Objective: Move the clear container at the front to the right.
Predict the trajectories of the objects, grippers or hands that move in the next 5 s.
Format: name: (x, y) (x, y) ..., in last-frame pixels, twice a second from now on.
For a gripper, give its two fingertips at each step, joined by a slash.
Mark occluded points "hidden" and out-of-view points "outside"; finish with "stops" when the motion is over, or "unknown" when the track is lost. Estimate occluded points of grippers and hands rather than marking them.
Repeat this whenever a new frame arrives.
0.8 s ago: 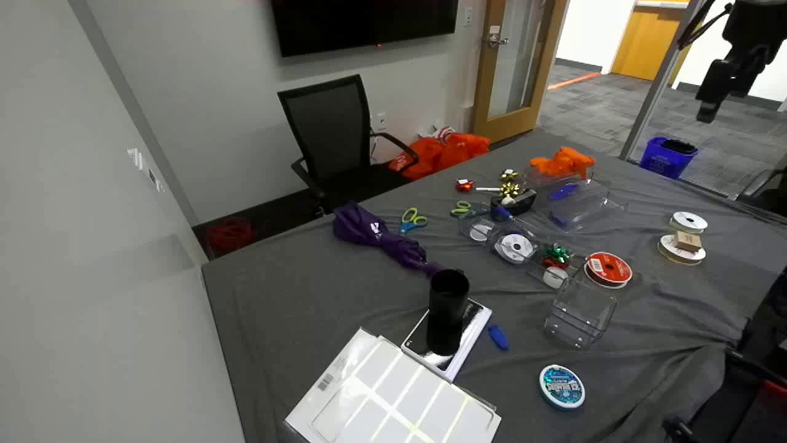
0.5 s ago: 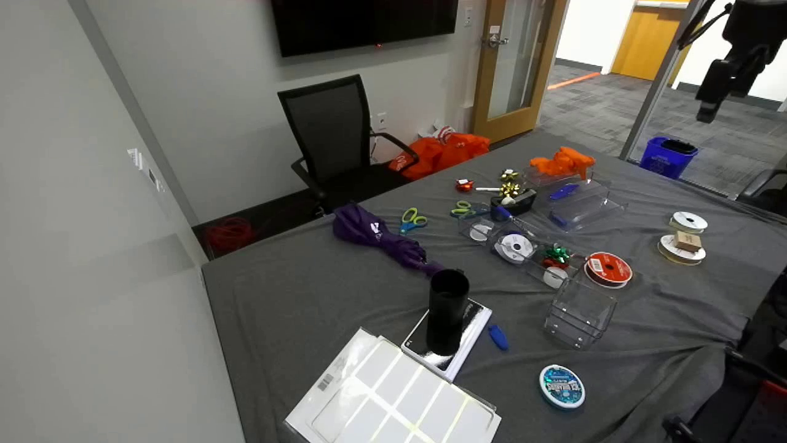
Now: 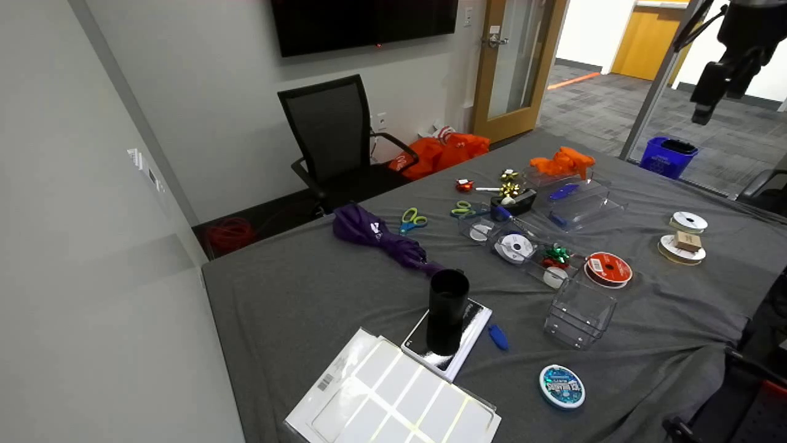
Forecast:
clear plastic container: (580, 314) (580, 314) (580, 314) (580, 314) (580, 314) (580, 314) (580, 314) (580, 315) (585, 316) (608, 310) (642, 281)
gripper: (731, 95)/(700, 119) (658, 142)/(632, 170) (619, 191)/(601, 218) (619, 210)/(605, 236) (618, 217)/(605, 244) (598, 245)/(590, 272) (577, 282)/(574, 309) (578, 299)/(576, 316) (582, 303)/(581, 306) (599, 298)/(599, 300) (624, 265)/(625, 267)

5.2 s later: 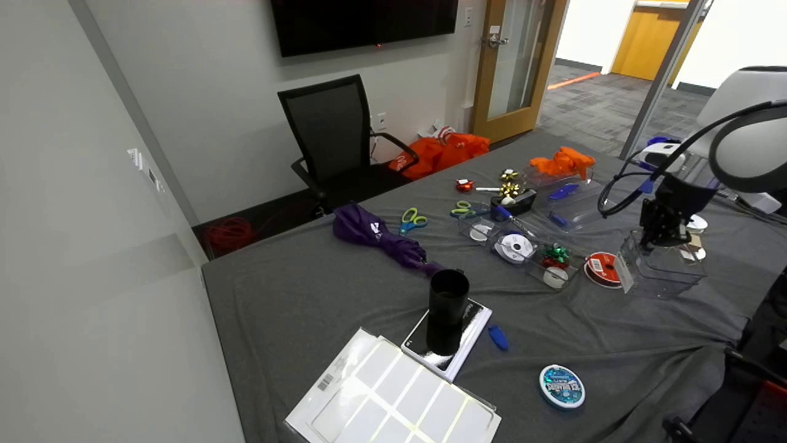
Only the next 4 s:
clear plastic container: (658, 265) (696, 246) (703, 247) (706, 250) (693, 267) (702, 275) (702, 273) (695, 271) (691, 272)
gripper: (640, 249)/(642, 251) (671, 229)/(673, 231) (674, 226)/(677, 228) (679, 235)/(683, 237) (664, 249)/(667, 251) (675, 258)/(678, 260) (674, 257)/(677, 259) (667, 252)/(677, 256) (661, 240)/(693, 253)

